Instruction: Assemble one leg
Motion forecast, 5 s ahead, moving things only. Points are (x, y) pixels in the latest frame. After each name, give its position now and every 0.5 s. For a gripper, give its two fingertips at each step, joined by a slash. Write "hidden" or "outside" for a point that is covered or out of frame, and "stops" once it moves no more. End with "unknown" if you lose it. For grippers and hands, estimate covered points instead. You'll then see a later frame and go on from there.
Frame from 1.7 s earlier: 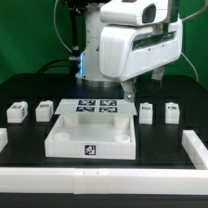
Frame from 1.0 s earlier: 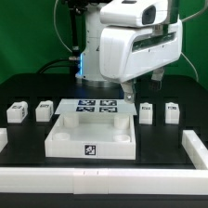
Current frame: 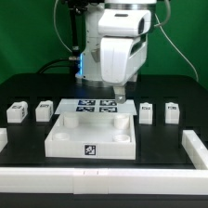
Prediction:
white square tabletop: (92, 135) (92, 135) (92, 135) (91, 135) (91, 134) (90, 134) (91, 134) (109, 139) (137, 148) (144, 152) (144, 153)
gripper: (121, 101)/(129, 91) (118, 104)/(124, 94) (113, 112)/(113, 102) (103, 122)/(104, 111) (104, 119)/(105, 115) (104, 117)/(105, 117) (104, 117)/(105, 117) (122, 122)/(122, 120) (143, 129)/(143, 128) (147, 132)/(147, 131) (148, 137)/(146, 128)

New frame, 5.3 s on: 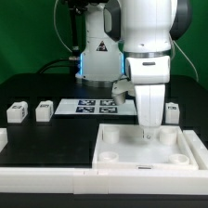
gripper: (148, 138)/(146, 127) (148, 137)/(146, 125) (154, 111)/(154, 103) (148, 114)/(157, 105) (154, 111)/(182, 106) (166, 110)/(196, 107) (160, 112)/(189, 109) (161, 109)/(189, 107) (161, 111)/(188, 110) (158, 113)/(184, 112) (165, 113)/(178, 112)

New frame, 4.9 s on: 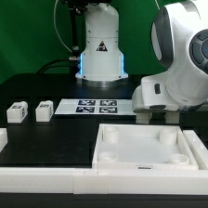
white table leg with tags: (172, 113) (172, 104) (172, 97) (171, 93) (169, 90) (169, 90) (169, 92) (171, 98) (168, 104) (169, 112) (174, 122)
gripper: (165, 113)/(178, 112) (167, 113)/(178, 112) (163, 89)/(176, 88) (166, 88)/(179, 86) (160, 90)/(174, 88) (162, 87)/(176, 86) (160, 90)/(174, 88) (164, 99)/(179, 97) (154, 102)/(169, 101) (164, 110)/(181, 109) (169, 127)/(187, 125)

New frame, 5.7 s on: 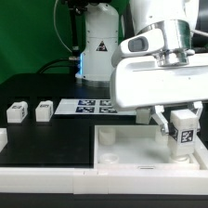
white square tabletop: (143, 153) (143, 153) (144, 153) (144, 153) (144, 153) (144, 153) (146, 153) (147, 153) (148, 153) stops
white table leg with tags: (182, 135) (182, 137) (183, 138) (183, 139) (183, 139) (183, 139) (184, 139) (185, 138) (185, 139) (186, 140) (188, 140)
gripper: (172, 135)/(189, 133) (171, 139)/(188, 137) (163, 140)/(196, 136) (161, 140)/(198, 136) (161, 130)/(199, 126) (168, 129)/(204, 120) (166, 132)/(203, 122) (177, 131)/(194, 126) (175, 130)/(195, 129) (180, 128)/(196, 132) (182, 128)/(198, 134)

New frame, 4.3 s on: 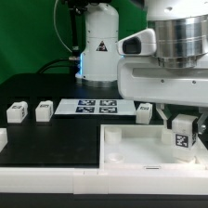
white table leg with tags: (185, 139) (188, 140) stops
gripper: (175, 128)/(194, 131) (183, 128)/(196, 134) (174, 126)/outside (170, 129)/outside (172, 132)/outside (180, 131)/(199, 127) (179, 128)/(200, 128) (184, 129)/(201, 134) (182, 128)/(203, 137) (168, 129)/outside (172, 131)/outside

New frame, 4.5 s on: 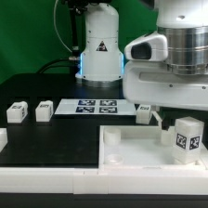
gripper: (168, 129)/outside (172, 131)/outside (174, 132)/(206, 123) (180, 130)/(196, 125) (180, 127)/(200, 128) (183, 127)/(201, 132) (175, 126)/outside (169, 131)/outside (176, 136)/(205, 126) (183, 134)/(198, 128) (182, 133)/(198, 130)

